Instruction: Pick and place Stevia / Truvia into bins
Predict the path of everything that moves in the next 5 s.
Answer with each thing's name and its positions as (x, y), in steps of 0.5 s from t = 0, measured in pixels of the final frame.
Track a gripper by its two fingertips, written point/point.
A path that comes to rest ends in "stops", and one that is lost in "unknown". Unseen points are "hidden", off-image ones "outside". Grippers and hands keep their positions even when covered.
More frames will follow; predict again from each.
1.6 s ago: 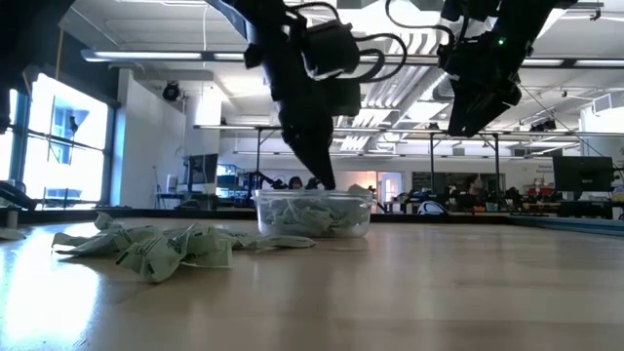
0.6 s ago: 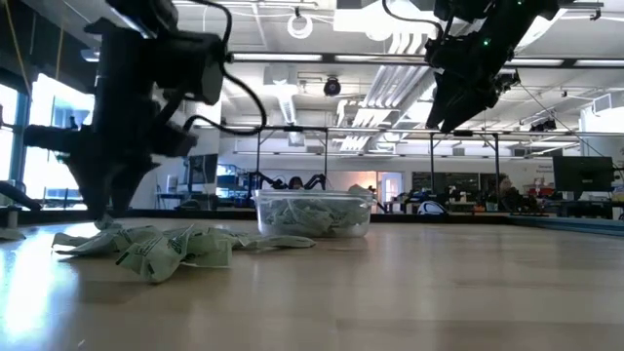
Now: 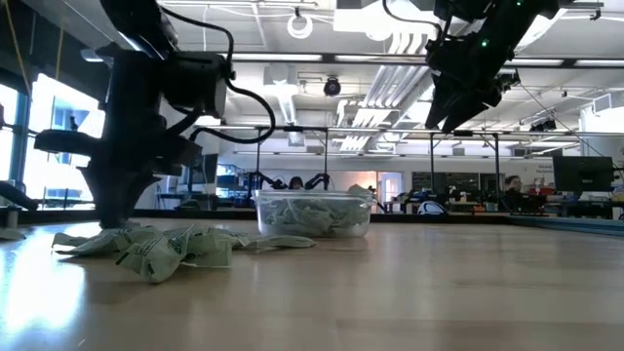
green sweetener packet: (119, 228) (207, 204) (295, 180) (293, 195) hidden hidden hidden hidden hidden hidden hidden
green sweetener packet: (8, 234) (8, 234) (8, 234) (8, 234) (8, 234) (8, 234) (8, 234) (7, 231) (137, 200) (272, 183) (299, 187)
robot's left gripper: (121, 231)/(112, 232) (226, 175)/(226, 175) (289, 187)/(289, 187) (291, 191)/(294, 188) (249, 175)/(265, 165) (99, 151)/(108, 147) outside outside (120, 222)/(121, 222) (292, 178)/(292, 178) (332, 196)/(333, 196)
robot's right gripper: (428, 128)/(443, 133) (428, 128)/(443, 133) (428, 128)/(444, 133) (430, 129)/(446, 134) (432, 130)/(446, 133) (433, 130)/(443, 134) (432, 130)/(442, 134) (435, 133)/(445, 135) (434, 134)/(447, 137) (440, 138)/(455, 141) (447, 142)/(463, 143)

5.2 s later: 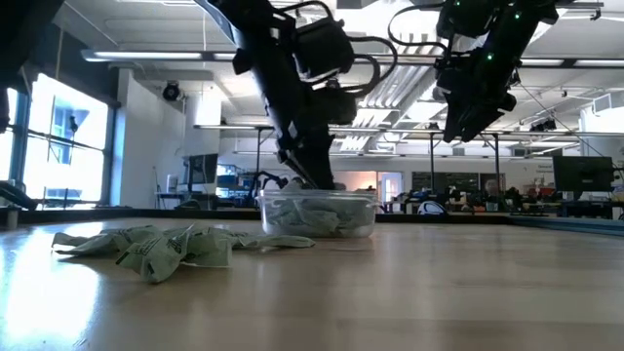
green sweetener packet: (125, 234) (125, 234) (128, 230) (131, 226) (135, 222) (292, 155) (327, 188) (327, 196) stops
green sweetener packet: (80, 240) (80, 240) (72, 240) (65, 240) (58, 241) (58, 241) (58, 241) (58, 241) (58, 241) (70, 237) (135, 218)
robot's left gripper: (330, 194)/(333, 193) (248, 159)/(246, 157) (144, 201)/(126, 199) (105, 236)/(79, 234) (145, 225)/(143, 225) (307, 145)/(307, 144) (320, 181)/(321, 179) (192, 142)/(183, 135) (102, 170)/(72, 163) (100, 213)/(61, 206) (87, 254)/(62, 255)
robot's right gripper: (447, 142)/(463, 143) (447, 142)/(461, 143) (440, 137)/(451, 139) (439, 136)/(452, 140) (437, 136)/(452, 139) (438, 137)/(455, 140) (443, 139)/(460, 142) (441, 138)/(453, 140) (437, 134)/(445, 137) (438, 135)/(446, 137) (439, 138)/(450, 138)

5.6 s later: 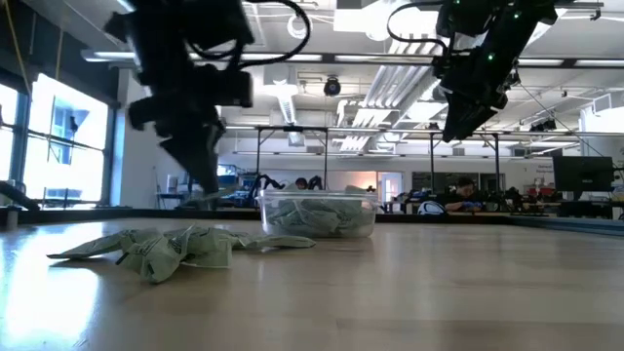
green sweetener packet: (212, 196) (310, 160) (317, 191) stops
green sweetener packet: (187, 235) (187, 235) (187, 235) (187, 235) (193, 230) (221, 203) (283, 175) (316, 176) (315, 184) stops
robot's left gripper: (216, 193)/(216, 193) (314, 154)/(314, 154) (308, 163)/(308, 160) (188, 174)/(167, 166) (183, 237)/(157, 235) (199, 240)/(199, 240) (312, 151)/(312, 151) (277, 176)/(276, 172) (146, 157)/(114, 139) (155, 215)/(112, 202) (154, 249)/(97, 247)

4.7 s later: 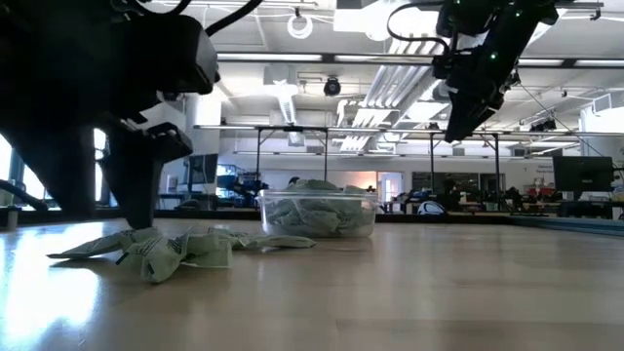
green sweetener packet: (103, 245) (105, 245) (115, 242) (194, 198) (300, 136) (315, 174) (311, 183) stops
robot's left gripper: (146, 227)/(87, 213) (167, 253)/(119, 253) (133, 268)/(106, 272) (200, 207)/(198, 207) (312, 134)/(311, 134) (333, 177)/(333, 177) (322, 185)/(322, 180) (282, 151)/(279, 133) (242, 198)/(259, 189) (214, 230)/(240, 221) (211, 251)/(229, 249)

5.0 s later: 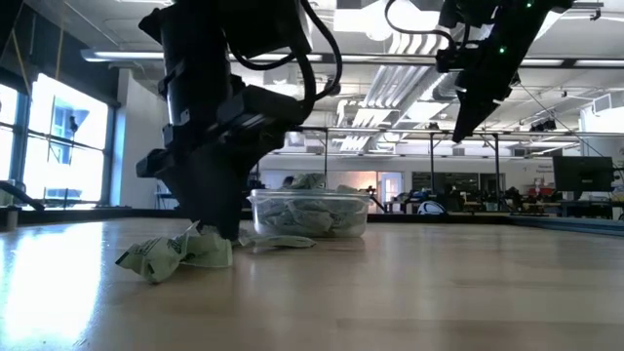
green sweetener packet: (225, 236) (270, 180) (301, 145) (282, 197) (285, 190) (285, 190) (285, 190) hidden (285, 190) stops
green sweetener packet: (279, 242) (279, 242) (279, 242) (279, 242) (279, 242) (279, 242) (279, 242) (272, 244) (256, 222) (314, 150) (288, 178)
robot's left gripper: (211, 251)/(229, 249) (220, 191)/(221, 191) (306, 146)/(306, 146) (281, 197)/(281, 197) (278, 176)/(282, 170) (267, 154)/(272, 137) (283, 198)/(305, 181) (266, 252)/(285, 246) (260, 225)/(261, 225) (318, 149)/(318, 149) (275, 166)/(280, 158)
robot's right gripper: (456, 142)/(461, 138) (453, 126)/(461, 124) (454, 105)/(464, 107) (454, 104)/(468, 107) (456, 106)/(471, 107) (470, 114)/(482, 113) (470, 114)/(481, 113) (480, 131)/(489, 126) (464, 127)/(474, 128) (461, 125)/(472, 127) (462, 130)/(474, 132)

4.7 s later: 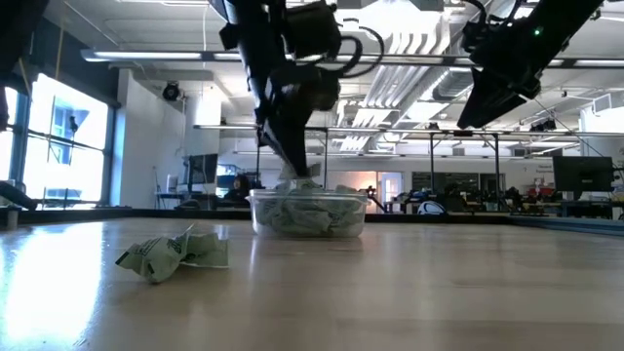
green sweetener packet: (299, 172) (280, 182) stops
green sweetener packet: (199, 250) (199, 250) (199, 250) (192, 244) (258, 178) (313, 155) (328, 184) (331, 190) stops
crumpled green sweetener packet: (152, 259) (152, 259) (152, 259) (140, 262) (139, 263) (139, 263) (139, 263) (139, 263) (169, 244) (243, 196) (317, 147)
robot's left gripper: (304, 173)/(304, 172) (239, 134)/(227, 119) (206, 192)/(171, 184) (171, 254)/(155, 253) (234, 185)/(234, 185) (294, 160)/(294, 160) (241, 148)/(230, 137) (179, 133)/(127, 116) (181, 249)/(100, 248) (194, 243)/(192, 243) (313, 151)/(313, 151)
robot's right gripper: (461, 127)/(473, 128) (459, 128)/(468, 129) (459, 126)/(464, 129) (463, 129)/(468, 131) (462, 129)/(469, 131) (461, 130)/(472, 131) (456, 126)/(467, 130) (446, 127)/(451, 133) (447, 130)/(451, 136) (451, 132)/(456, 137) (440, 89)/(449, 91)

